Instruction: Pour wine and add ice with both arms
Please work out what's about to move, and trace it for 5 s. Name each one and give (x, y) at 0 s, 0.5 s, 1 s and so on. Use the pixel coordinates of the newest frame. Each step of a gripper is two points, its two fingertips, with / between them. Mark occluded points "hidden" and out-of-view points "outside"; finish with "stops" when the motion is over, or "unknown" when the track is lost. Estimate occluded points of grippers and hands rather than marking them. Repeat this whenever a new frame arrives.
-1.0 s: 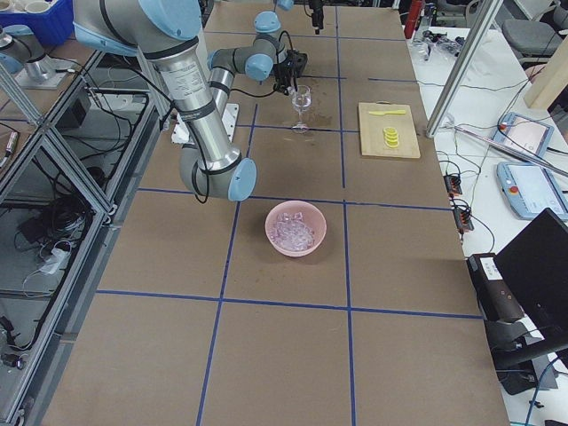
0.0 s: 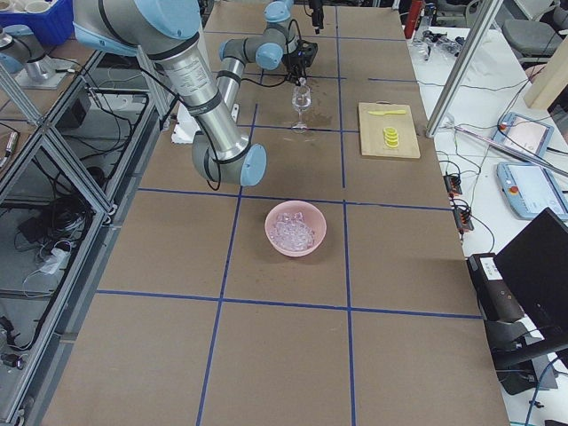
clear ice cube: (302, 82) (301, 85) (301, 88) (301, 92) (301, 97) (302, 102) stops
robot's left gripper: (320, 31)/(316, 36) (319, 31)/(316, 36) (319, 31)/(315, 36) (321, 27)/(317, 32) (327, 13)/(322, 19) (329, 0)/(324, 8) outside/(323, 1) outside/(320, 2) outside stops
robot's right gripper: (300, 81)/(298, 87) (303, 80)/(299, 88) (306, 75)/(299, 91) (316, 88)/(307, 105) (328, 129)/(323, 150) (340, 183)/(342, 208) (339, 238)/(344, 268) (325, 262)/(328, 294) stops

